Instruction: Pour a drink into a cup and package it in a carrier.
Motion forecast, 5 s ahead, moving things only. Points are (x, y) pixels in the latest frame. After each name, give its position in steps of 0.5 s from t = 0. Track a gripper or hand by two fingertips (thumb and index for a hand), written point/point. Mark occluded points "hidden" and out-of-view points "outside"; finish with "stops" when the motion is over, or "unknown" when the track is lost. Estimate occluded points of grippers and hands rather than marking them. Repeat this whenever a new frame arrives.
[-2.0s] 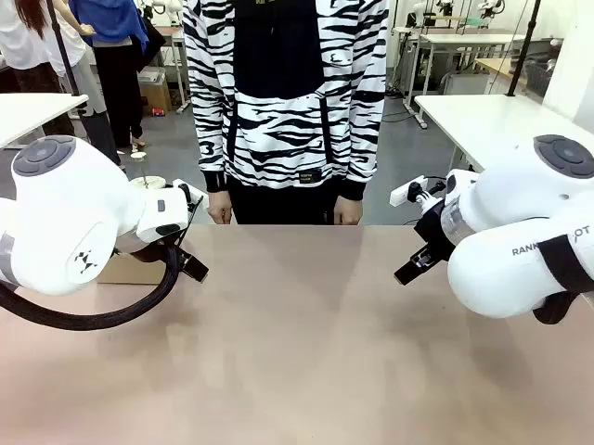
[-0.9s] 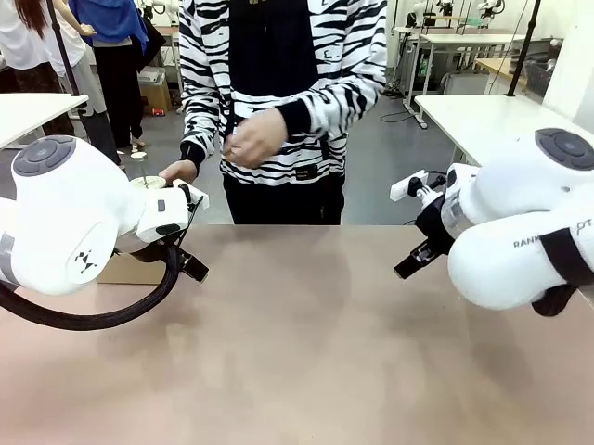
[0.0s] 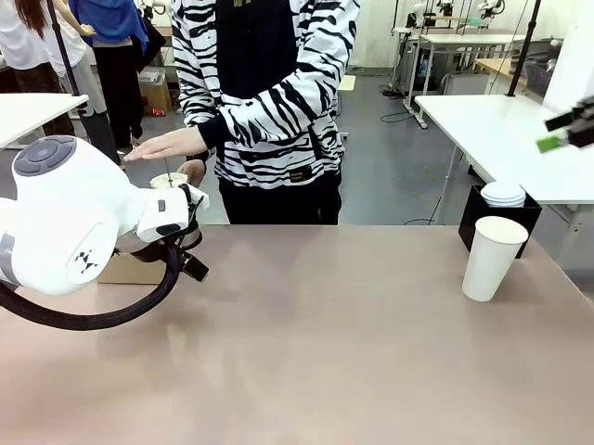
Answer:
white paper cup: (492, 258) (492, 258) (492, 258) (492, 258) (492, 258) (492, 258) (490, 257) (485, 255) (483, 254) (482, 253) (451, 224)
glass French press: (176, 209) (176, 209) (176, 209) (176, 209) (176, 209) (176, 210) (176, 211) (185, 207) (216, 191) (236, 194) (243, 182)
hand on the left: (179, 172)/(185, 187) (180, 171)/(185, 187) (180, 171)/(185, 187) (180, 171)/(185, 187) (181, 171)/(185, 187) (182, 172)/(186, 187) (183, 173)/(187, 188) (188, 169)/(190, 185) (207, 152)/(203, 171) (224, 144)/(221, 167) (233, 132)/(228, 154)
hand on the right: (148, 156)/(124, 159) (148, 160)/(125, 166) (148, 162)/(126, 168) (147, 164)/(125, 168) (148, 167)/(125, 172) (151, 174)/(130, 180) (155, 182)/(135, 187) (167, 177)/(149, 184) (201, 155)/(192, 164) (222, 153)/(216, 164) (232, 138)/(222, 148)
robot's right gripper: (549, 135)/(542, 153) (559, 187)/(563, 214) (565, 188)/(569, 212) (562, 233)/(566, 256) (515, 248)/(524, 270) (511, 249)/(520, 271) (496, 248)/(502, 268) (478, 248)/(484, 268) (462, 248)/(469, 267) (461, 248)/(468, 265) (437, 217)/(436, 233)

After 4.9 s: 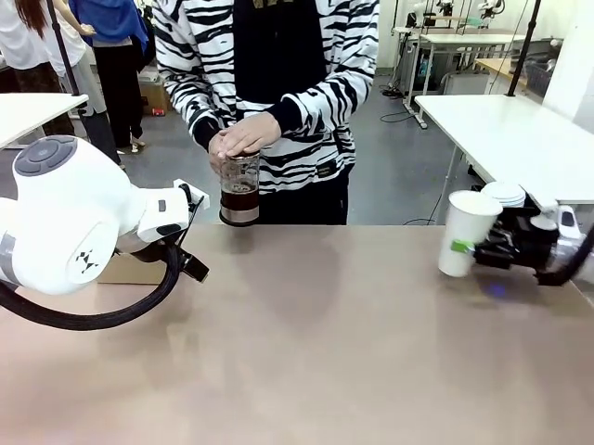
white paper cup: (467, 233) (390, 191) (380, 197) stops
glass French press: (239, 185) (255, 170) (281, 155) (298, 146) (316, 146) (328, 149) (336, 154) (342, 157) (343, 155) (342, 155) (337, 157)
hand on the left: (228, 135)/(225, 158) (250, 118)/(243, 140) (276, 108)/(268, 130) (289, 107)/(283, 125) (306, 111)/(302, 128) (325, 113)/(321, 130) (345, 113)/(338, 132) (361, 113)/(352, 133) (364, 111)/(356, 130) (355, 114)/(350, 132) (329, 125)/(328, 140)
hand on the right: (227, 141)/(219, 152) (250, 126)/(235, 133) (284, 108)/(269, 114) (298, 92)/(296, 105) (314, 89)/(325, 103) (329, 93)/(348, 111) (342, 100)/(365, 125) (352, 106)/(379, 138) (353, 106)/(382, 139) (347, 105)/(374, 136) (327, 102)/(348, 127)
robot's right gripper: (449, 230)/(452, 247) (381, 188)/(371, 199) (370, 190)/(358, 199) (369, 196)/(357, 205) stops

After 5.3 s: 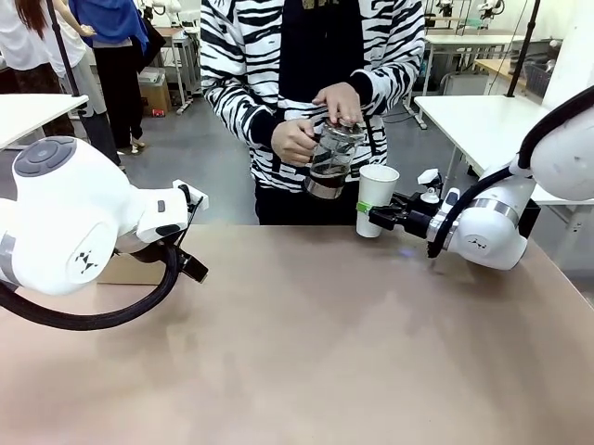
glass French press: (333, 159) (245, 178) (185, 200) (161, 211) stops
hand on the left: (313, 131)/(315, 145) (235, 135)/(233, 152) (190, 156)/(188, 173) (172, 167)/(171, 184) (199, 198)/(197, 208) (240, 221)/(234, 229) (265, 222)/(258, 232) (280, 222)/(272, 231) (287, 222)/(279, 231) (278, 222)/(270, 231) (260, 222)/(253, 231)
hand on the right: (315, 101)/(333, 121) (240, 127)/(230, 137) (187, 154)/(167, 159) (167, 164)/(148, 171) (256, 164)/(248, 179) (364, 149)/(368, 166) (449, 156)/(464, 162) (485, 173)/(502, 177) (489, 170)/(508, 174) (465, 172)/(485, 176) (431, 182)/(449, 187)

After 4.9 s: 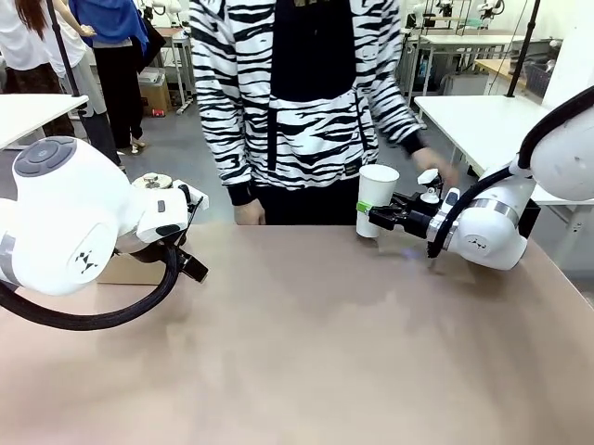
white plastic lid: hidden hidden hidden (504, 162) (392, 150) (378, 171) stops
hand on the left: (263, 222)/(256, 231) (259, 222)/(251, 232) (303, 222)/(297, 231) (337, 208)/(340, 217) (349, 225)/(358, 231) (356, 220)/(366, 235) (356, 219)/(365, 235) (356, 216)/(365, 235) (336, 213)/(341, 232) (284, 211)/(283, 223) (220, 191)/(222, 204)
hand on the right: (431, 182)/(449, 187) outside (483, 175)/(500, 182) (490, 162)/(513, 163) (387, 134)/(388, 151) (372, 156)/(370, 175) (360, 167)/(365, 179) (354, 171)/(364, 180) (363, 177)/(375, 185) (394, 185)/(404, 196) outside

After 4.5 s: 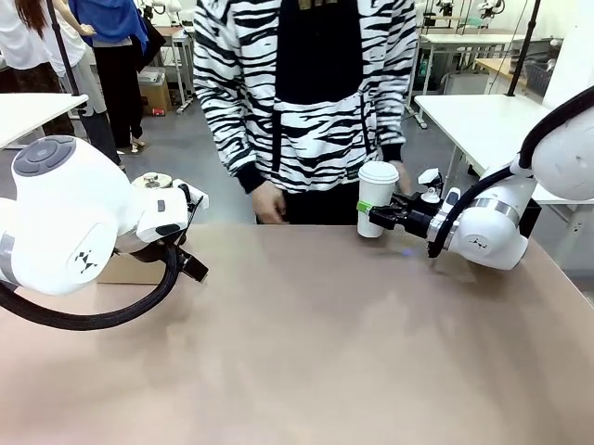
white paper cup: (375, 200) (375, 200) (375, 200) (381, 167) (388, 77) (395, 54) stops
glass French press: (160, 211) (160, 211) (160, 211) (178, 209) (262, 190) (346, 165) hidden hidden hidden hidden hidden
white plastic lid: (379, 172) (379, 172) (379, 172) (384, 135) (395, 29) hidden hidden hidden hidden hidden hidden
hand on the left: (284, 211)/(283, 223) (220, 191)/(222, 204) (156, 171)/(162, 184) (185, 172)/(191, 185) (252, 155)/(248, 171) (326, 143)/(328, 155) outside outside outside outside outside
hand on the right: (394, 185)/(404, 196) outside outside (388, 210)/(382, 220) (362, 191)/(364, 198) outside outside outside outside outside outside
robot's left gripper: (203, 277)/(172, 257) (203, 277)/(172, 257) (203, 277)/(172, 257) (203, 277)/(172, 257) (203, 277)/(172, 257) (203, 277)/(172, 257) (203, 277)/(172, 257) (203, 277)/(172, 257) (199, 248)/(165, 228) (159, 171)/(114, 161) (123, 176)/(76, 177)
robot's right gripper: (370, 196)/(357, 205) (370, 196)/(357, 205) (370, 196)/(357, 205) (375, 159)/(362, 167) (377, 76)/(365, 79) (382, 53)/(373, 55) (382, 60)/(371, 61) stops

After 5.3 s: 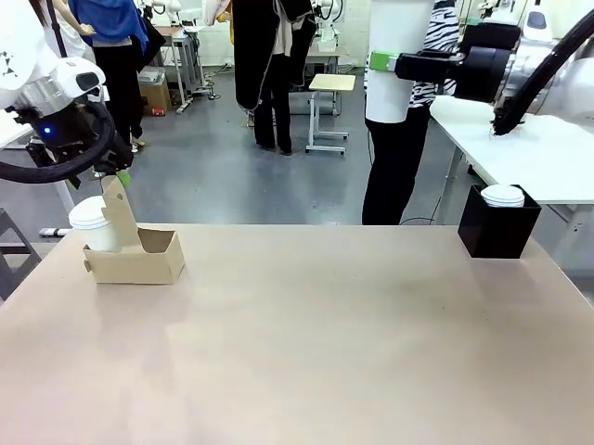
brown cardboard cup carrier: (132, 247) (132, 247) (132, 247) (132, 247) (130, 249) (132, 248) (138, 223) (201, 251) (265, 279) (303, 298) (303, 298)
white lidded paper cup: (102, 235) (102, 235) (102, 235) (102, 235) (99, 237) (102, 235) (106, 210) (170, 237) (235, 263) (274, 282) (275, 281)
hand on the left: outside outside (493, 117)/(492, 128) (388, 127)/(386, 134) (335, 129)/(333, 135) (285, 131)/(282, 137) (268, 136)/(265, 143) outside outside outside (249, 173)/(249, 180)
hand on the right: outside outside outside (408, 125)/(406, 131) (408, 126)/(407, 132) (368, 133)/(368, 139) (354, 137)/(354, 143) (351, 144)/(352, 150) (349, 151)/(350, 158) (346, 158)/(345, 164) (345, 163)/(343, 169)
robot's left gripper: (126, 182)/(80, 184) (128, 186)/(82, 188) (127, 189)/(105, 189) (125, 196)/(107, 195) (112, 201)/(112, 201) (115, 197)/(114, 197) (126, 164)/(126, 164) (251, 188)/(250, 188) (305, 233)/(304, 233) (314, 245)/(313, 245) (323, 241)/(307, 241)

